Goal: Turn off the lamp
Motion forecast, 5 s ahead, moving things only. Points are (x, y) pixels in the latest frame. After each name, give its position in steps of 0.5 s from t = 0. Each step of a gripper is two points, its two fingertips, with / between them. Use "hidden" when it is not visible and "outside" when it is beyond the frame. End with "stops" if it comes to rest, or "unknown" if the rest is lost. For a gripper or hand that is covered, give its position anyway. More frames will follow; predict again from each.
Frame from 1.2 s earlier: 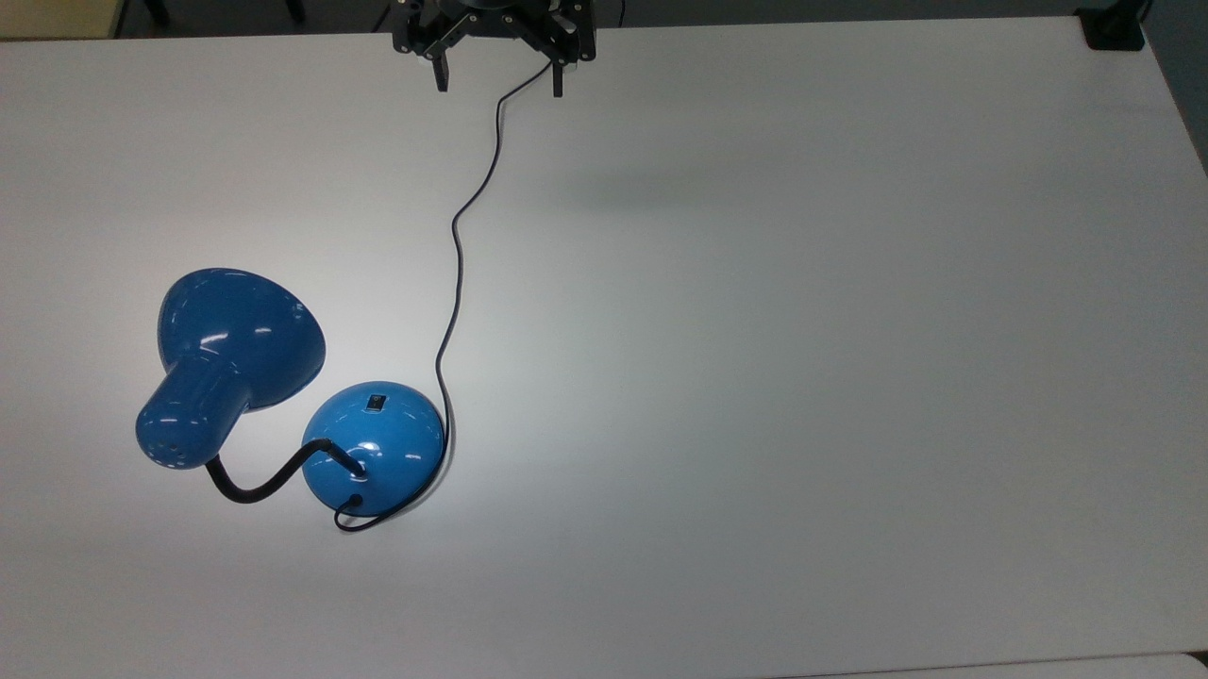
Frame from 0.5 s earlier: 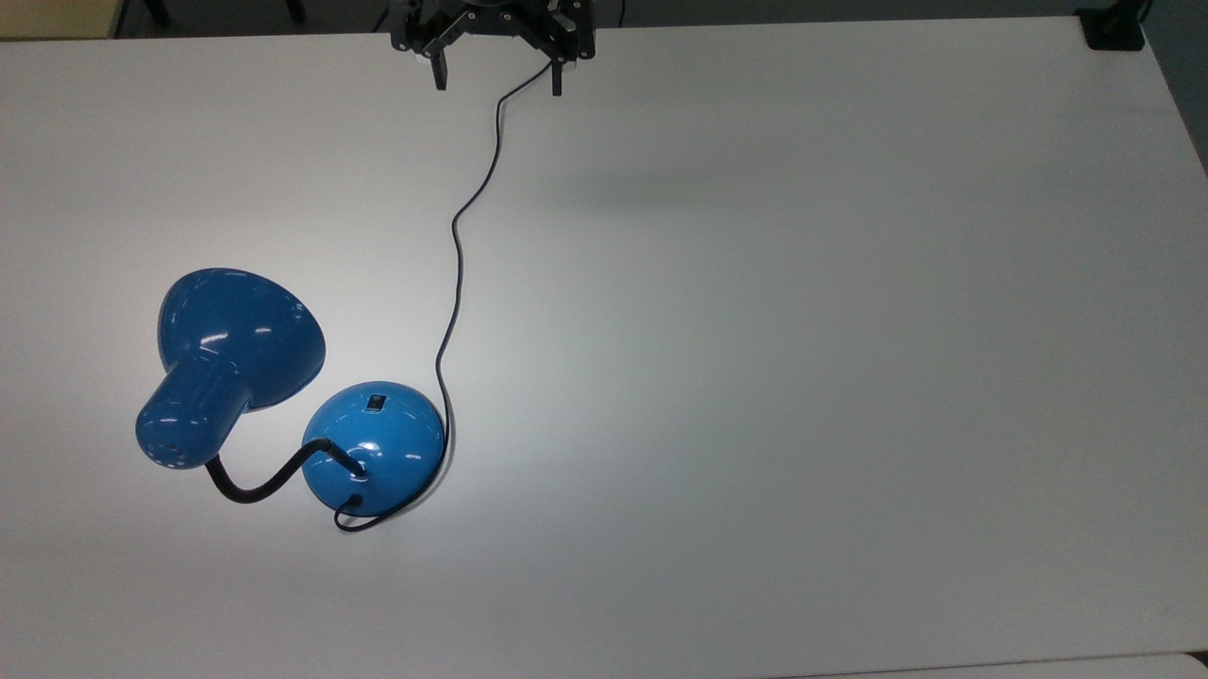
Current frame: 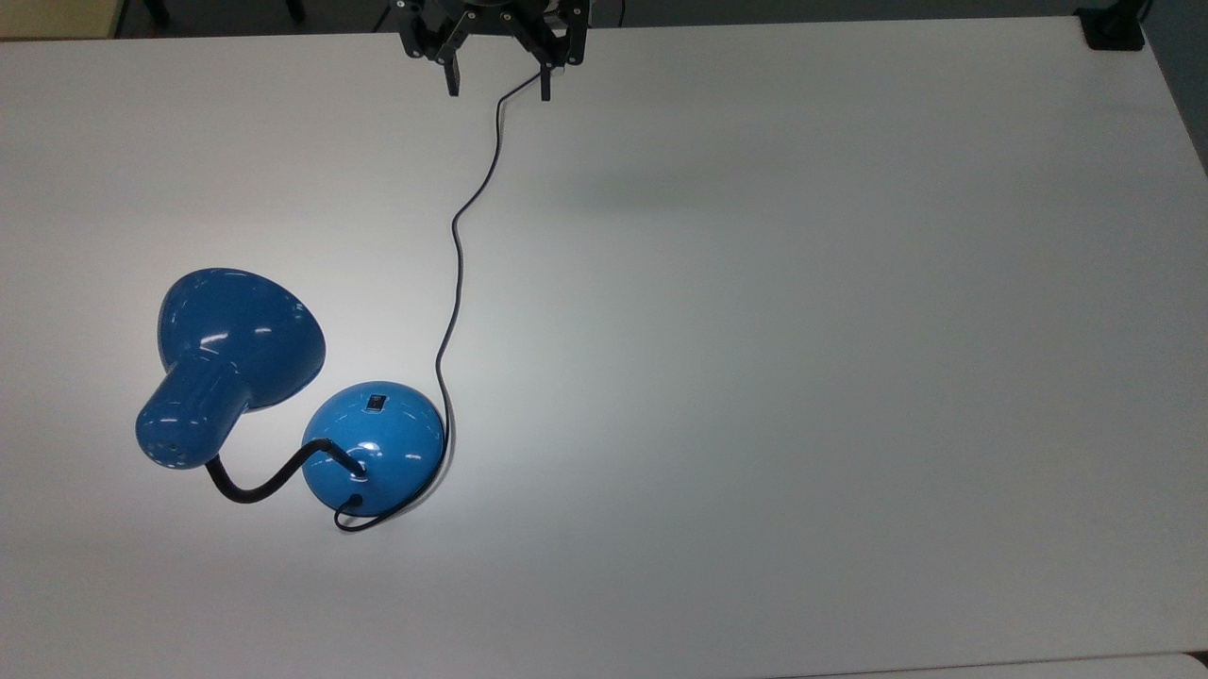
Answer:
gripper: (456, 86)/(544, 89) (500, 95)/(502, 95) (500, 95)/(501, 95) (451, 107)/(452, 107) (391, 171)/(392, 171) (360, 279)/(361, 279) (356, 348)/(357, 348) (363, 380)/(363, 380) (376, 391)/(377, 391) stops

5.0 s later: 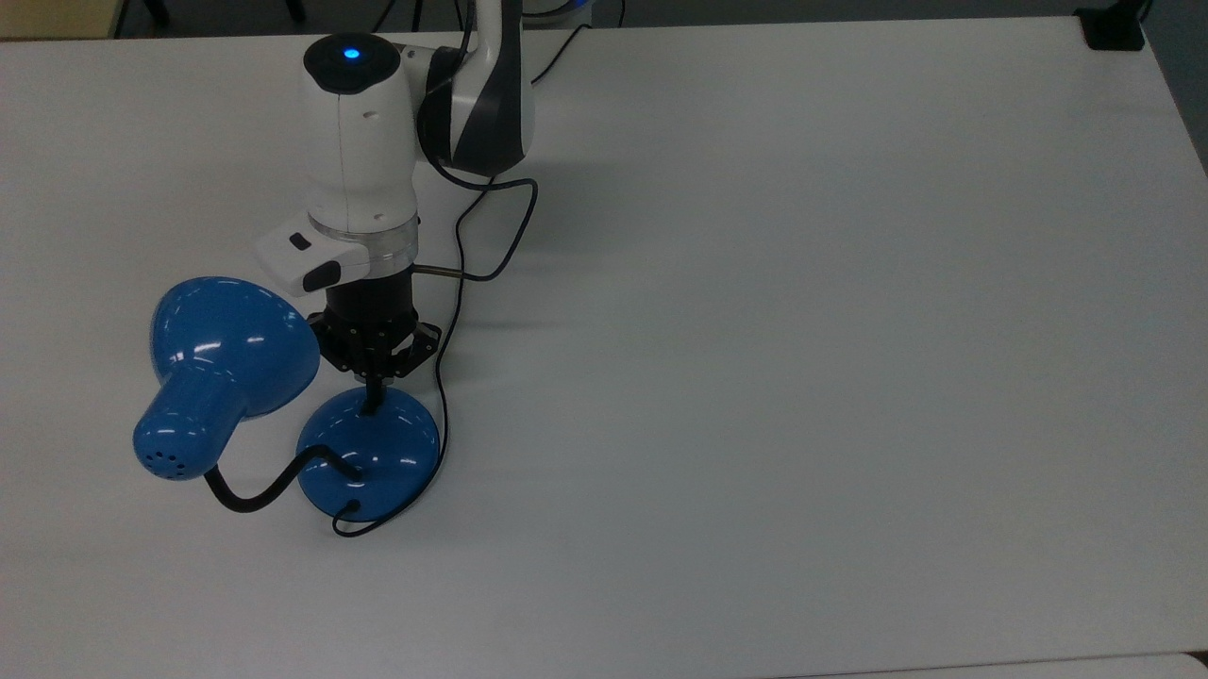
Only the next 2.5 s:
gripper: (378, 399)/(378, 399) (375, 395)/(376, 395) (471, 291)/(472, 291) (531, 157)/(542, 157) (479, 88)/(572, 94) (456, 82)/(562, 92)

